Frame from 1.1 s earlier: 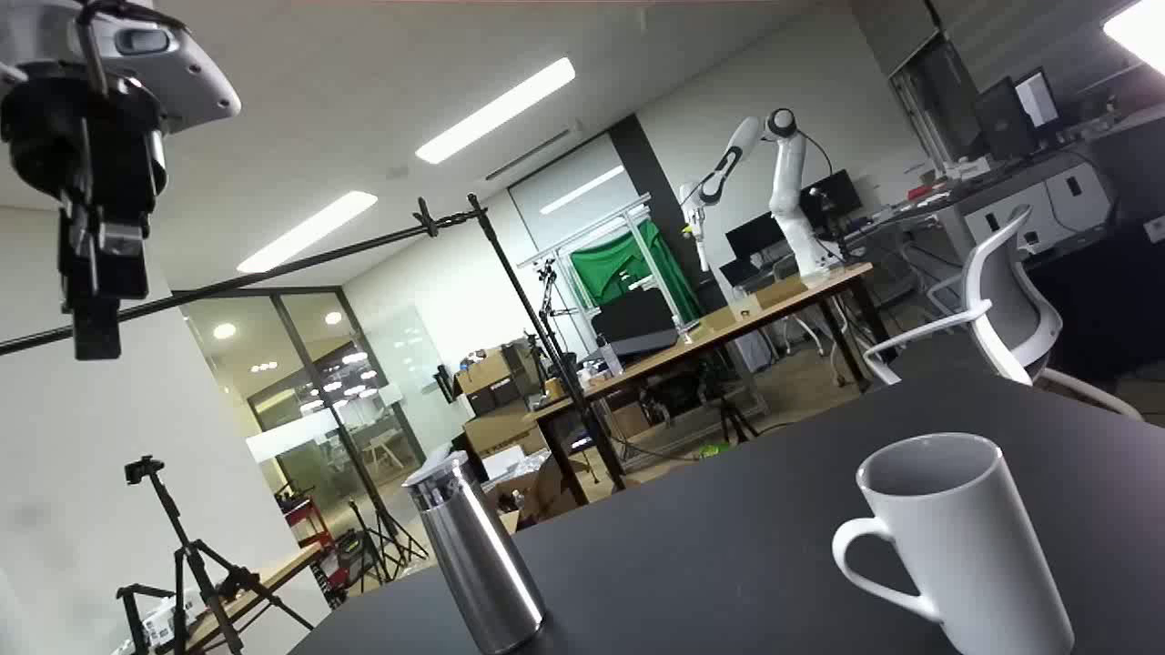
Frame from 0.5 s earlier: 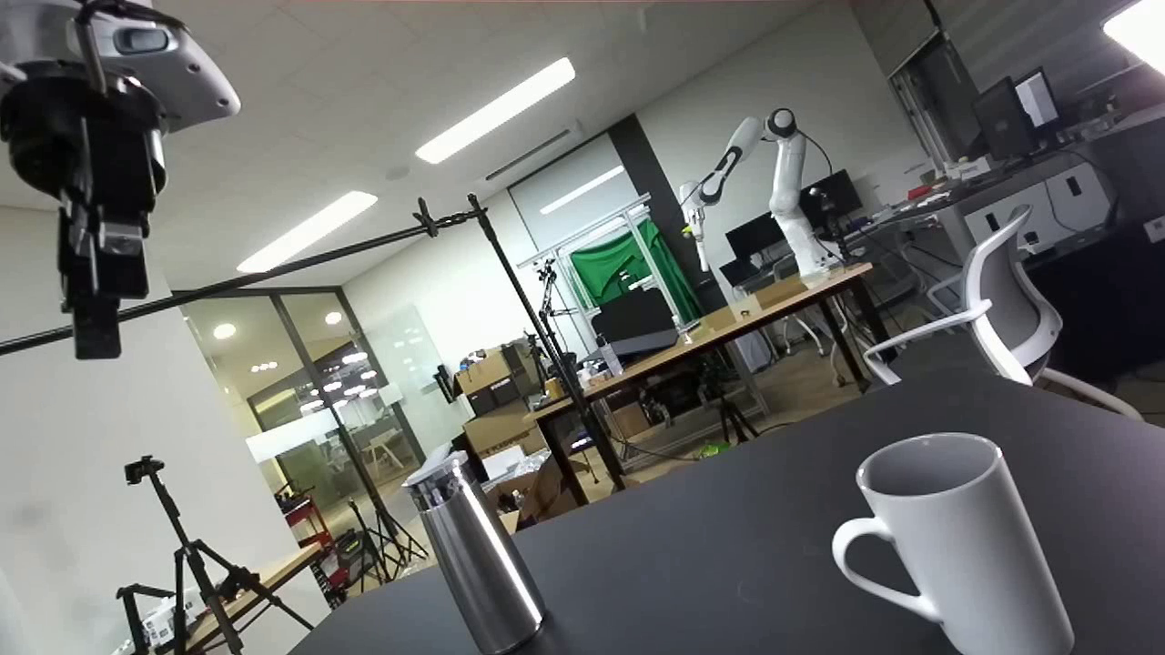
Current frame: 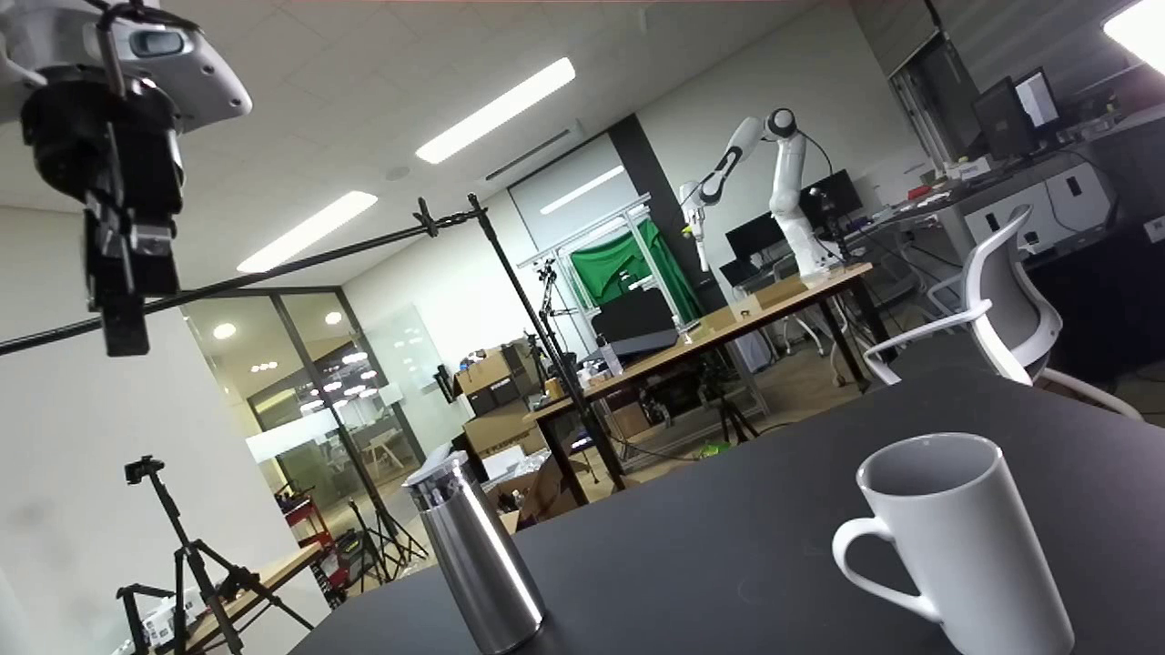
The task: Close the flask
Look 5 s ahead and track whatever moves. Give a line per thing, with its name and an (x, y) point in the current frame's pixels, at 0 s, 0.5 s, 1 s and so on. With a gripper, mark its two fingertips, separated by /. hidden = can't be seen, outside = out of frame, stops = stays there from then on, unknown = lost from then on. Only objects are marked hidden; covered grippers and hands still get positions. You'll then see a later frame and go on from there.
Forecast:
gripper: (157, 299)/(129, 353) (403, 309)/(379, 331) (453, 330)/(450, 332) (438, 343)/(438, 343) (438, 344)/(437, 344) (442, 392)/(442, 392) (433, 437)/(433, 438) (431, 441)/(430, 441) (436, 441)/(436, 441) (448, 449)/(448, 449) (451, 449)/(451, 450)

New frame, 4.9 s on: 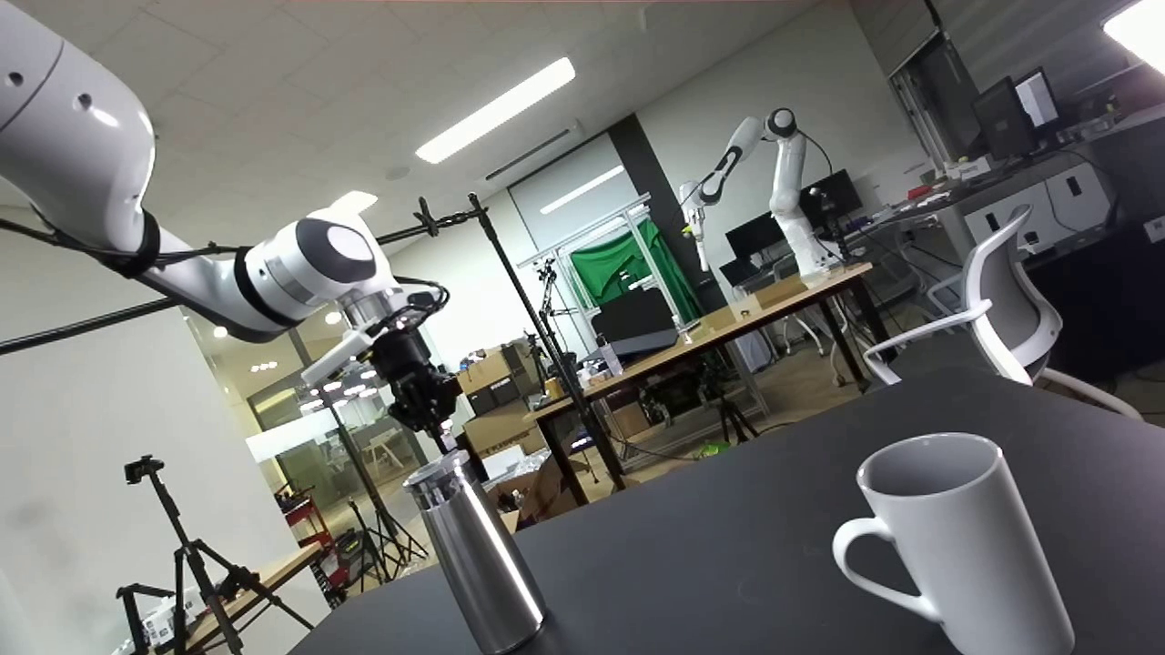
stainless steel flask: (477, 553) (471, 556) (465, 558) (464, 559) (464, 559) (464, 559) (463, 559) (457, 561) stops
gripper: (451, 450)/(451, 450) (445, 454)/(445, 454) (441, 457)/(441, 457) (442, 457)/(442, 457) (441, 457)/(441, 457) (441, 457)/(441, 457) (441, 457)/(440, 457) (434, 461)/(434, 461) (423, 460)/(423, 460) (417, 458)/(409, 463) (423, 439)/(395, 456)

